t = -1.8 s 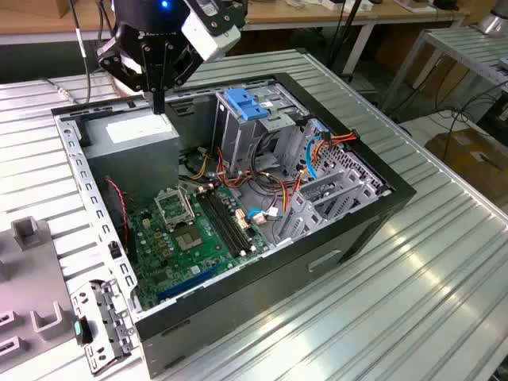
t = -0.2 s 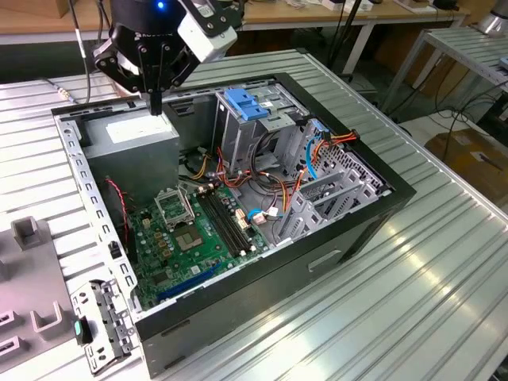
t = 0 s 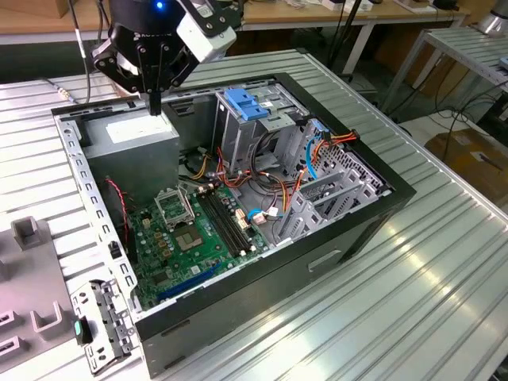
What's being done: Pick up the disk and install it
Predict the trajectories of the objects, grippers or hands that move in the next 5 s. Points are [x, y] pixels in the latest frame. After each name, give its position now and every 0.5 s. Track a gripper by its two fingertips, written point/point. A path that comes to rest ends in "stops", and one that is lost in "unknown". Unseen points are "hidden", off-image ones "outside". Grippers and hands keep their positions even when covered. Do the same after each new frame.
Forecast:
gripper: [158, 114]/[157, 114] [157, 115]/[156, 115] [155, 115]/[155, 115] [154, 116]/[154, 116] [153, 116]/[153, 116] [152, 117]/[152, 117] [151, 117]/[151, 117] [150, 117]/[150, 117] stops

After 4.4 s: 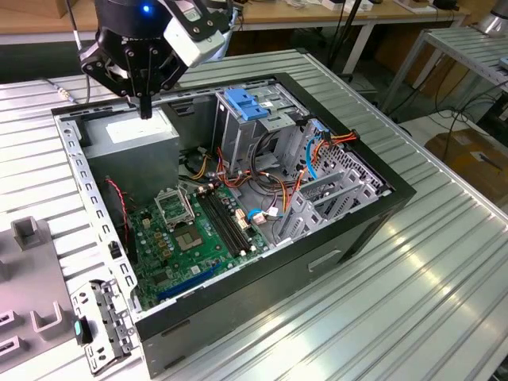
gripper: [149, 118]/[148, 118] [148, 118]/[147, 119] [146, 119]/[146, 119] [145, 120]/[144, 120] [143, 120]/[143, 120] [142, 120]/[142, 120] [141, 121]/[140, 121] [136, 122]/[135, 122] [132, 123]/[132, 123] [128, 124]/[128, 124] [126, 124]/[125, 124]

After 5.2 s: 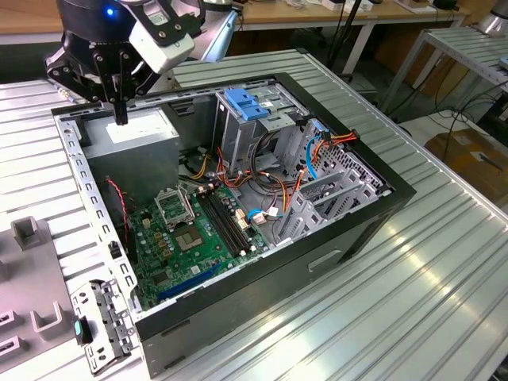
gripper: [124, 124]/[124, 125] [122, 125]/[121, 125] [118, 126]/[118, 126] [111, 127]/[111, 127] [107, 128]/[107, 128] [104, 129]/[104, 129] [100, 130]/[100, 130] [97, 131]/[96, 131] [93, 132]/[92, 132] [89, 132]/[88, 133] [84, 134]/[84, 134]

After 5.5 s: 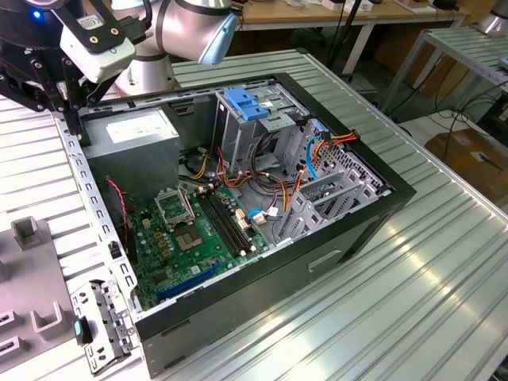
gripper: [80, 134]/[79, 135] [80, 135]/[79, 135] [79, 135]/[78, 135] [75, 136]/[74, 136] [71, 137]/[70, 137] [67, 137]/[66, 138] [63, 138]/[63, 138] [59, 139]/[59, 139] [55, 140]/[55, 140] [50, 141]/[50, 142] [46, 142]/[45, 143]

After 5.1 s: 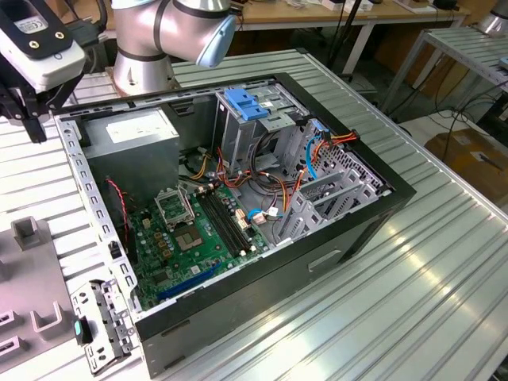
gripper: [45, 143]/[44, 143] [40, 143]/[39, 143] [26, 145]/[26, 145] [8, 149]/[8, 149] outside outside outside outside outside outside outside

